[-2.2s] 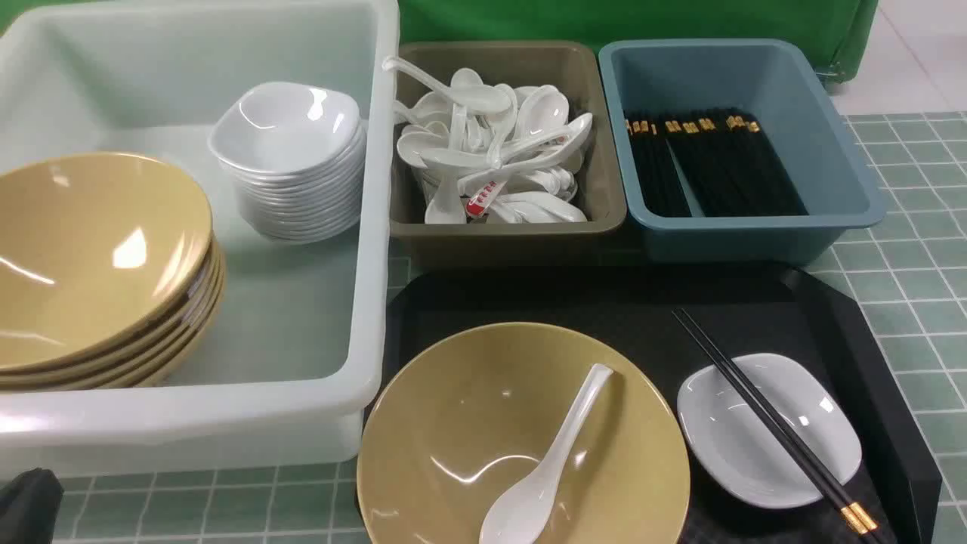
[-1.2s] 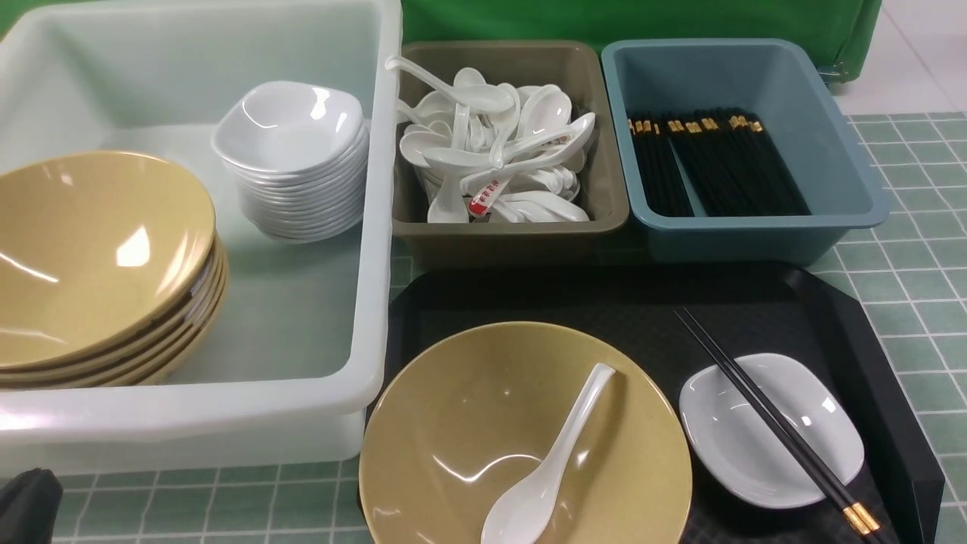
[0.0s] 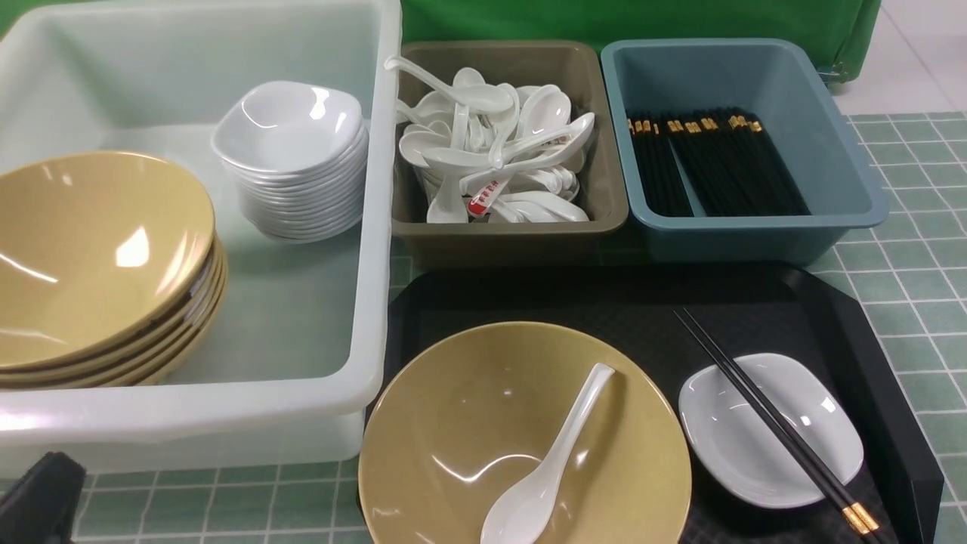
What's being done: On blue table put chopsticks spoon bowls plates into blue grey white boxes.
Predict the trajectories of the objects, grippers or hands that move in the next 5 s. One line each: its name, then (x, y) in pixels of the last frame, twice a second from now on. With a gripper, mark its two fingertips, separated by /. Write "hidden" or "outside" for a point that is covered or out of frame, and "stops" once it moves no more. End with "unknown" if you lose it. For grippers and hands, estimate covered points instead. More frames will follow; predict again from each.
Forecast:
black chopsticks with gold bands: (781, 429) (781, 429) (781, 429) (781, 429) (781, 429) (785, 431) (783, 300) (754, 192) (719, 166) hidden hidden
robot's left gripper: (68, 472)/(69, 472) (95, 445)/(94, 444) (76, 325)/(77, 325) (365, 331)/(366, 331) (539, 383)/(539, 383) (543, 388)/(543, 388) (577, 335)/(578, 335) (600, 45)/(601, 46) (528, 183)/(529, 184) (375, 302)/(376, 303) (330, 424)/(331, 425)
robot's right gripper: outside outside outside (866, 408)/(870, 404) (774, 424)/(800, 404) (758, 440)/(794, 415) (795, 386)/(811, 376) (731, 66)/(748, 65) (716, 127)/(760, 118) (633, 189)/(682, 164) (588, 480)/(574, 409)

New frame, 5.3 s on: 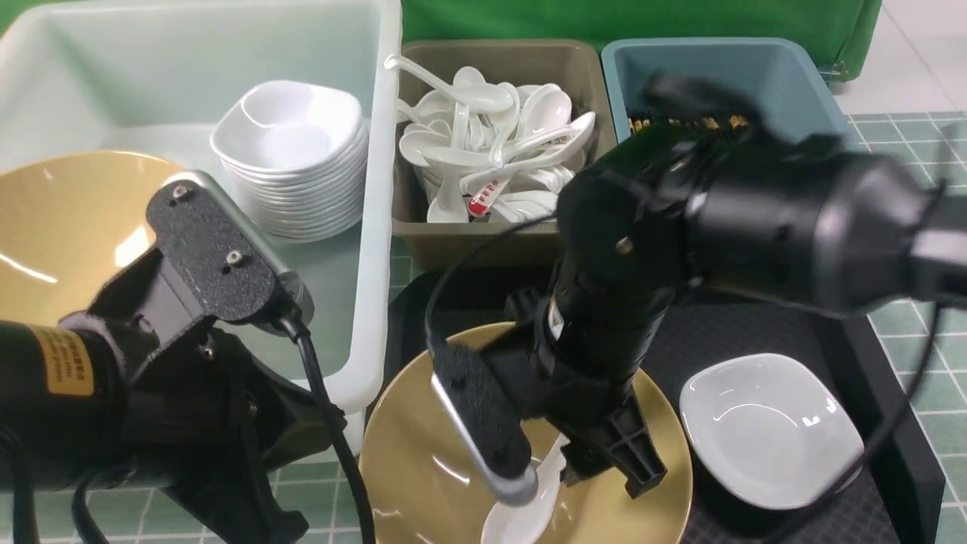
white soup spoon: (544, 468) (514, 398) (506, 315) (512, 223) (518, 130) (520, 112) hidden hidden hidden hidden (520, 112)
large tan bowl: (524, 453) (524, 453) (524, 453) (524, 453) (524, 453) (524, 453) (425, 399) (240, 296) (54, 193) (60, 232) (64, 248)
robot's left gripper: (331, 425)/(332, 426) (339, 392)/(340, 393) (255, 140)/(256, 140) (384, 191)/(384, 192) (454, 246)/(463, 255) (501, 308)/(534, 350) (508, 376)/(511, 379) (302, 129)/(304, 129) outside outside outside/(36, 102)
robot's right gripper: (575, 476)/(537, 417) (580, 444)/(570, 430) (548, 164)/(553, 148) (534, 90)/(578, 70) (607, 100)/(636, 80) (787, 282)/(790, 278) (771, 293)/(773, 289) (547, 200)/(549, 193) (427, 240)/(428, 232) (432, 235)/(433, 227) (565, 163)/(568, 156)

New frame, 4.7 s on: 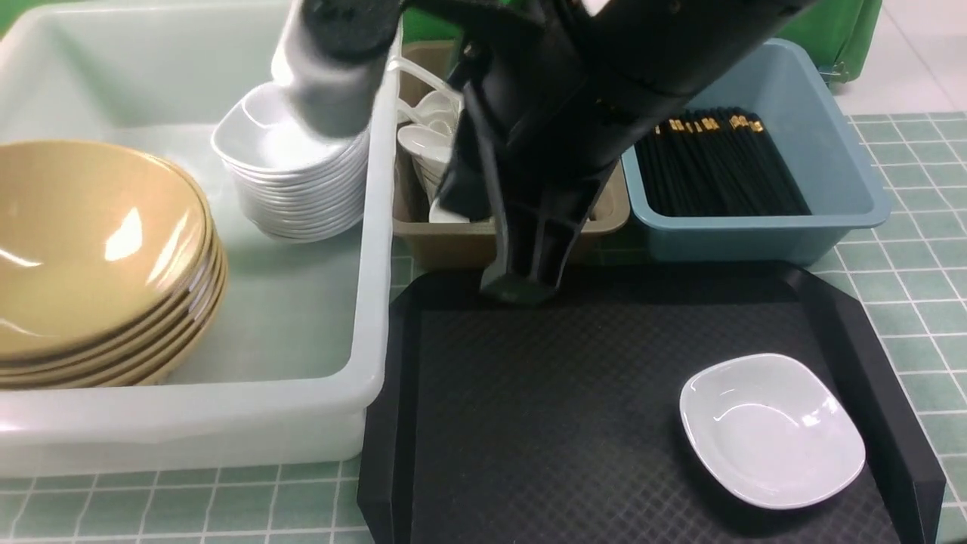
small white dish: (771, 431) (771, 431) (746, 414) (722, 397) (556, 255) (310, 73) (282, 108) (284, 125) stops
robot's left gripper: outside (252, 176)/(315, 181) (653, 353)/(705, 387) (699, 407)/(718, 419) (565, 145)/(567, 146) (196, 44)/(197, 44) (241, 104)/(253, 103) outside (114, 134)/(115, 134) (62, 391)/(62, 391) (24, 410)/(24, 410)
robot's right gripper: (463, 206)/(465, 197) (690, 206)/(693, 201) outside outside (805, 261)/(810, 255) (537, 248)/(541, 241) (572, 259)/(575, 251) (582, 252)/(586, 244) (687, 297)/(692, 287) (826, 327)/(833, 315) (832, 337)/(842, 322)

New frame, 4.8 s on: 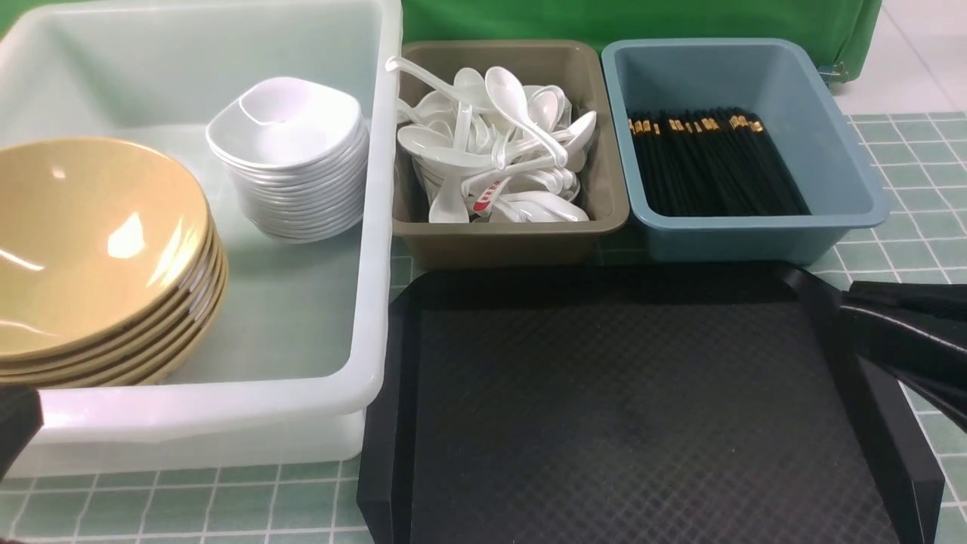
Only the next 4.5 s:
robot's left gripper: (24, 409)/(24, 409) (25, 411)/(25, 411) (25, 412)/(25, 412) (25, 413)/(25, 413) (25, 413)/(25, 413) (32, 419)/(32, 419) (11, 421)/(11, 421) (54, 488)/(54, 488) stops
robot's right gripper: (840, 321)/(849, 307) (831, 341)/(841, 325) outside outside outside stops

